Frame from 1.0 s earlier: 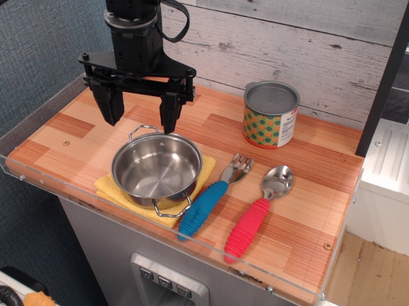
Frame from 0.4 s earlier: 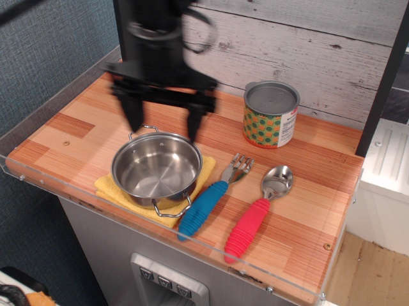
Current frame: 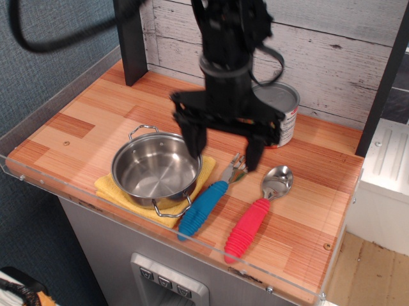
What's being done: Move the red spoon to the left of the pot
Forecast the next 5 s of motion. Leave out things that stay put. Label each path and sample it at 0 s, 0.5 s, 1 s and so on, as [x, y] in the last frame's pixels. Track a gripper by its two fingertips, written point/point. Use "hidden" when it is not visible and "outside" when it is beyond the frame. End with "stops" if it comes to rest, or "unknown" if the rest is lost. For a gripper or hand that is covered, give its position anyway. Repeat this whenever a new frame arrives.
red-handled spoon: [258, 214] [258, 214] [261, 215] [261, 215] [249, 199] [190, 163] [130, 131] [86, 124] [81, 126] [86, 134] [91, 142]
black robot gripper: [194, 158]/[251, 171] [235, 199]/[288, 216] [244, 214]/[294, 231] [251, 215]/[278, 226] [242, 196]/[267, 205] [183, 156]/[209, 162] [121, 128]/[146, 133] [76, 121]/[99, 126] [72, 124]/[93, 130] [78, 133]/[97, 139] [84, 139]/[102, 145]

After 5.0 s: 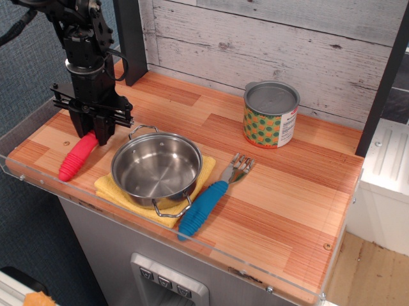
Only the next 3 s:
black robot gripper: [84, 139]/[102, 145] [77, 139]/[103, 147] [68, 139]/[107, 149] [60, 125]/[103, 134] [66, 108]/[113, 117] [114, 92]/[161, 101] [162, 85]/[209, 96]

